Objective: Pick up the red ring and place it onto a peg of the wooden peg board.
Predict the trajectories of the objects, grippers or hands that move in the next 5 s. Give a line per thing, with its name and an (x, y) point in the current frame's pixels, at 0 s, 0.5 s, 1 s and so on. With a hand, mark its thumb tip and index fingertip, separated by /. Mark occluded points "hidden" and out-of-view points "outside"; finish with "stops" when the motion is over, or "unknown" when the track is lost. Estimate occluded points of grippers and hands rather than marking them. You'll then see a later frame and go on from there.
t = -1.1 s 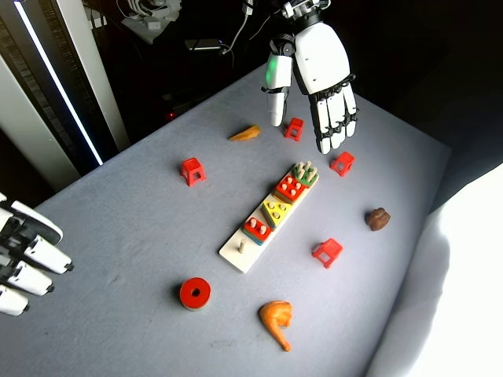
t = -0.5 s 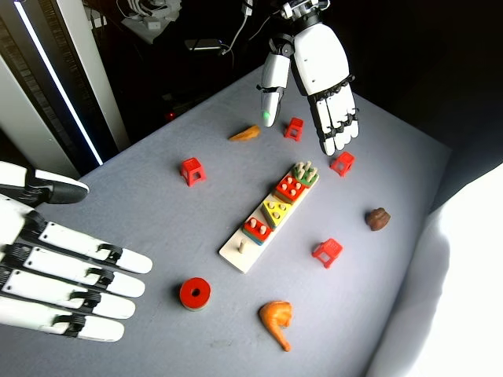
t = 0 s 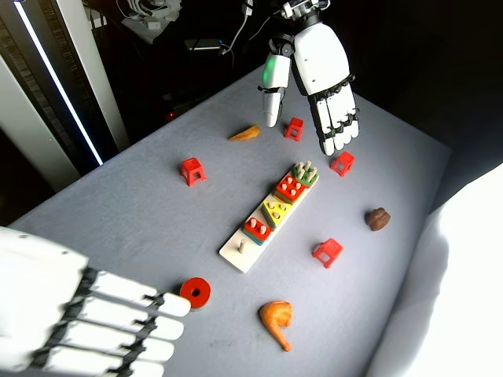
left robot hand: (85, 271)/(189, 307) (137, 273)/(226, 301) (161, 279)/(241, 307) (167, 283)/(238, 306) (171, 286)/(235, 304) (175, 289)/(228, 302) (180, 290)/(211, 297) (207, 261)/(240, 266) (224, 241)/(255, 243) (230, 238)/(260, 239) (232, 237)/(263, 239)

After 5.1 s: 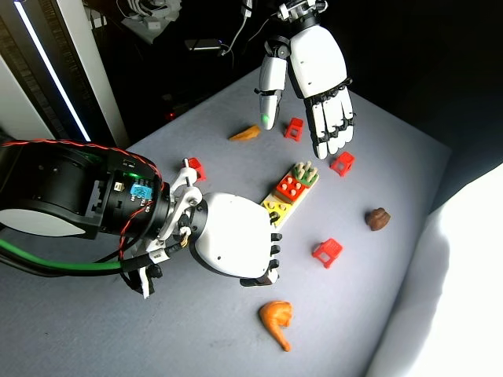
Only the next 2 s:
left robot hand: (232, 237)/(263, 239) (233, 237)/(266, 239) (233, 242)/(265, 243) (224, 242)/(265, 245) (211, 240)/(264, 246)

